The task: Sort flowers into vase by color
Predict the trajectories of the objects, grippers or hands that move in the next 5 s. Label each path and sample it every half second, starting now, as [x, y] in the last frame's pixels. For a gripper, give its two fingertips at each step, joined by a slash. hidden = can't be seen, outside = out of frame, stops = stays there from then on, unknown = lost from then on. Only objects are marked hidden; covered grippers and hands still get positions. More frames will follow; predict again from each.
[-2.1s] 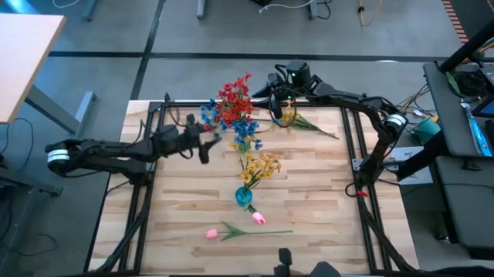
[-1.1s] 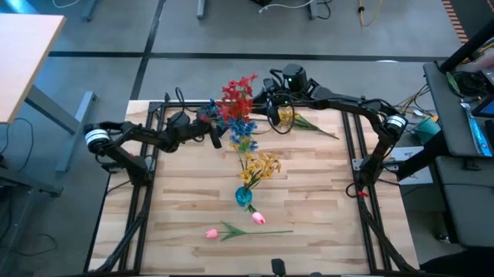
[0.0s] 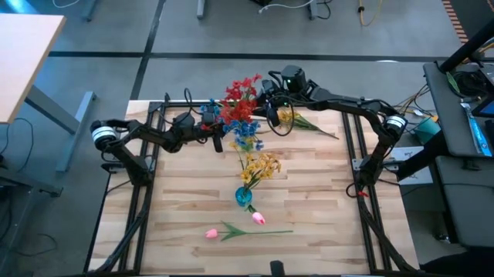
yellow flower bunch: [297, 122] [297, 122] [297, 122] [297, 122] [297, 122] [297, 121] [297, 120] [299, 119] [305, 90] [308, 73] [307, 105]
robot's left gripper: [237, 124]/[237, 125] [236, 122]/[237, 127] [230, 124]/[233, 134] [222, 128]/[224, 138] [216, 131]/[219, 140] [215, 131]/[218, 141] [215, 133]/[217, 142] [215, 130]/[218, 140] [212, 125]/[214, 135] [205, 133]/[202, 147] [203, 147]/[199, 162]
robot's right gripper: [249, 112]/[248, 105] [250, 113]/[249, 106] [261, 106]/[263, 99] [286, 119]/[291, 113] [298, 128]/[308, 119] [305, 131]/[313, 120] [308, 132]/[316, 122] [309, 129]/[310, 128] [310, 109]/[311, 108] [305, 97]/[306, 97] [294, 122]/[295, 122]

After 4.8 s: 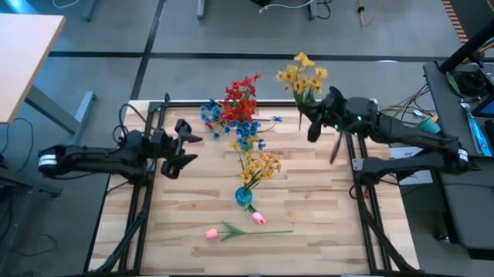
yellow flower bunch: [302, 85] [315, 135] [290, 164] [274, 168] [264, 167] [254, 165] [241, 164] [218, 170] [210, 172] [215, 171] [225, 172]
robot's left gripper: [202, 140]/[198, 155] [217, 156]/[213, 173] [249, 165]/[244, 183] [256, 162]/[252, 181] [260, 158]/[258, 177] [265, 166]/[264, 167] [256, 165]/[256, 165] [226, 179]/[226, 179] [221, 179]/[221, 179] [234, 178]/[234, 178] [240, 178]/[240, 178]
robot's right gripper: [298, 107]/[298, 107] [293, 148]/[293, 147] [275, 171]/[275, 170] [257, 177]/[257, 176] [256, 172]/[256, 171] [256, 173]/[256, 170] [263, 177]/[264, 157] [271, 175]/[272, 153] stops

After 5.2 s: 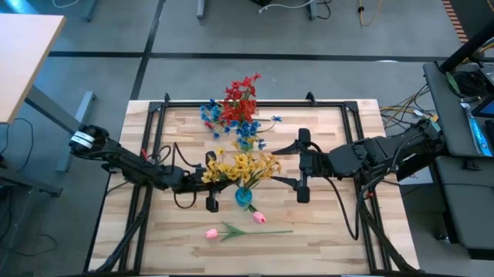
yellow flower bunch: [228, 172] [225, 172] [229, 173] [232, 175] [231, 180] [226, 183] [225, 180] [228, 178] [233, 180] stops
robot's left gripper: [239, 178]/[239, 178] [238, 180]/[238, 180] [239, 180]/[239, 180] [241, 178]/[241, 182] [241, 175]/[241, 189] [235, 169]/[237, 190] [228, 167]/[230, 185] [231, 174]/[232, 177] [236, 180]/[236, 181] [240, 182]/[241, 182] [237, 176]/[238, 186]

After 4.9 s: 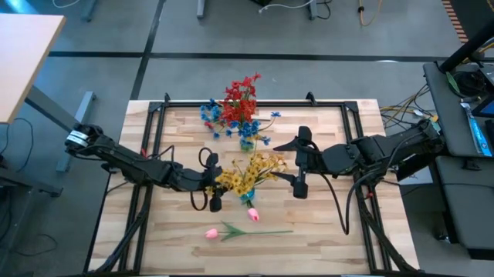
robot's left gripper: [238, 178]/[239, 185] [230, 170]/[231, 186] [211, 165]/[212, 181] [198, 149]/[202, 165] [197, 150]/[201, 165] [196, 147]/[201, 162] [195, 144]/[201, 159] [195, 144]/[201, 158] [194, 145]/[200, 159] [192, 144]/[199, 158] [189, 143]/[196, 156]
robot's right gripper: [271, 172]/[273, 150] [270, 151]/[275, 132] [273, 117]/[282, 101] [287, 90]/[297, 79] [283, 99]/[290, 90] [273, 116]/[277, 109] [268, 117]/[271, 110] [264, 121]/[267, 114] [266, 121]/[269, 115] [265, 123]/[269, 115] [262, 122]/[267, 113]

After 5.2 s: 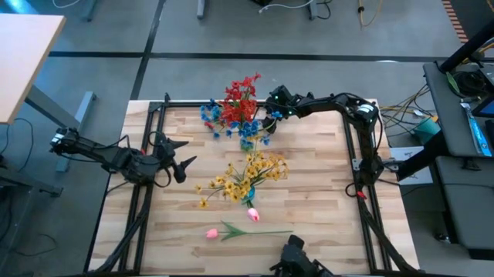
blue flower bunch: [225, 115] [228, 114] [230, 113] [253, 118] [279, 125] [285, 127] [285, 127] [286, 126] [285, 126] [290, 118] [295, 108]
robot's left gripper: [189, 143]/[196, 156] [188, 143]/[196, 156] [188, 143]/[196, 156] [187, 142]/[195, 155] [187, 142]/[195, 155] [188, 141]/[196, 154] [189, 140]/[197, 153] [191, 141]/[198, 153] [191, 140]/[199, 153] [194, 140]/[201, 151] [201, 141]/[209, 153]
robot's right gripper: [264, 123]/[268, 115] [269, 124]/[270, 121] [270, 123]/[270, 122] [289, 134]/[289, 134] [318, 155]/[318, 155] [309, 144]/[315, 140] [289, 140]/[300, 133] [293, 135]/[304, 127] [293, 139]/[300, 133] [296, 137]/[297, 137] [295, 123]/[295, 123]

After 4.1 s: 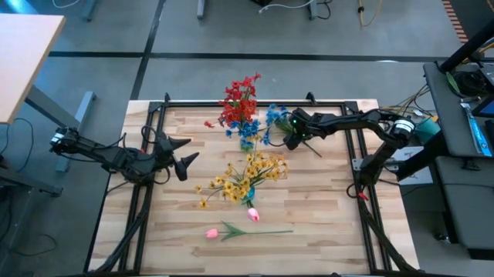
blue flower bunch: [285, 126] [291, 116] [297, 106] [303, 96] [292, 98] [281, 99] [275, 96] [258, 94] stops
robot's left gripper: [191, 140]/[199, 152] [196, 141]/[203, 152] [202, 140]/[210, 152] [216, 138]/[223, 150] [225, 138]/[232, 150] [230, 137]/[236, 149] [232, 135]/[238, 147] [233, 135]/[238, 148] [234, 135]/[238, 148] [236, 135]/[240, 147] [243, 135]/[246, 147]
robot's right gripper: [293, 139]/[299, 134] [296, 135]/[296, 135] [292, 121]/[292, 121] [295, 109]/[295, 109] [278, 105]/[278, 104] [271, 111]/[271, 110] [264, 107]/[264, 107] [254, 108]/[254, 107] stops

